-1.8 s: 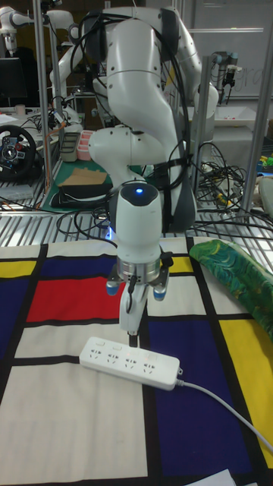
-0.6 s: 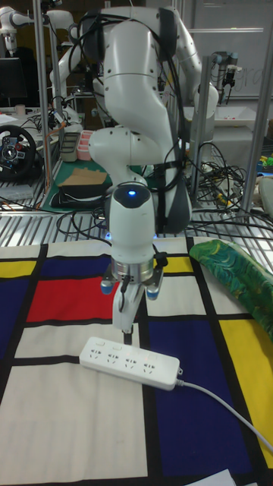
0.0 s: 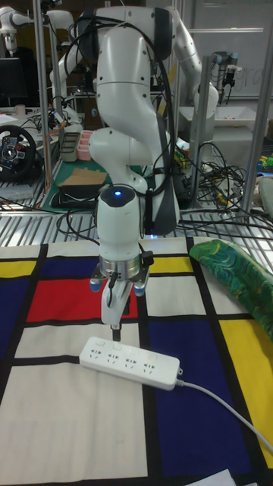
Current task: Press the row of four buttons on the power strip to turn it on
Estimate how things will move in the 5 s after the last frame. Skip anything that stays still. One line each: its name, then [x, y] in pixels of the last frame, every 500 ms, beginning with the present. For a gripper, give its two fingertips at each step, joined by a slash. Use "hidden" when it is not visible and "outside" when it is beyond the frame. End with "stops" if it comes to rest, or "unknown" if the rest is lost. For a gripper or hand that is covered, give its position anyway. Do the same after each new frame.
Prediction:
robot gripper: [116, 340]/[126, 314] [117, 341]/[126, 315] [117, 342]/[126, 315] [117, 342]/[127, 316] [118, 344]/[127, 317] [119, 345]/[127, 318] [118, 346]/[127, 319] [117, 347]/[127, 319] [117, 348]/[127, 320] stops

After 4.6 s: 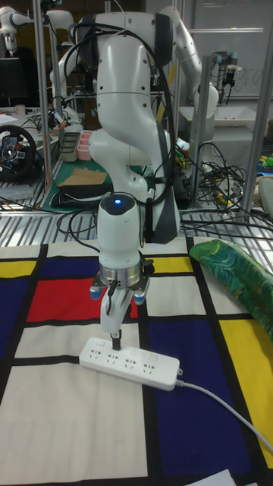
robot gripper: [116, 349]/[126, 322] [117, 349]/[126, 322] [117, 349]/[127, 322] [117, 349]/[127, 321] [118, 346]/[127, 319] [118, 344]/[128, 317] [117, 341]/[127, 314] [117, 339]/[127, 312] [110, 339]/[121, 313] [109, 340]/[119, 314] [108, 341]/[118, 314]

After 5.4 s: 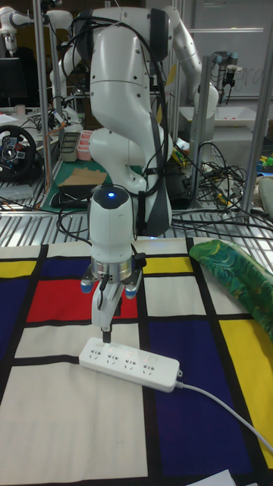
robot gripper: [107, 342]/[117, 315] [106, 342]/[119, 315] [105, 341]/[118, 314] [103, 340]/[116, 313] [101, 338]/[113, 311] [99, 337]/[112, 311] [99, 339]/[113, 312] [100, 341]/[114, 315] stops

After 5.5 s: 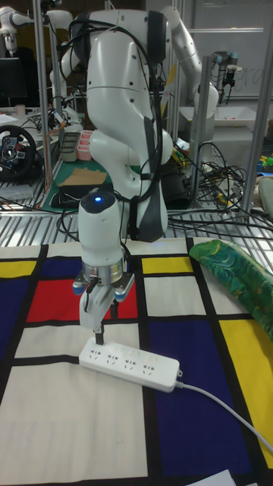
robot gripper: [99, 344]/[114, 317] [100, 344]/[114, 317] [101, 345]/[114, 318] [102, 342]/[114, 315] [106, 336]/[114, 309] [109, 332]/[112, 305] [113, 330]/[109, 302] [112, 324]/[108, 301] [111, 319]/[108, 299] [110, 313]/[107, 297] [110, 307]/[106, 296]

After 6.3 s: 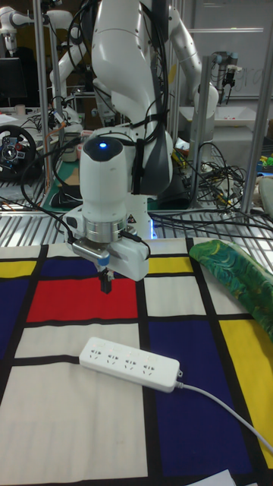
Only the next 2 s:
robot gripper: [108, 293]/[104, 291] [107, 291]/[103, 290] [105, 287]/[100, 286] [102, 282]/[98, 281] [101, 280]/[97, 280]

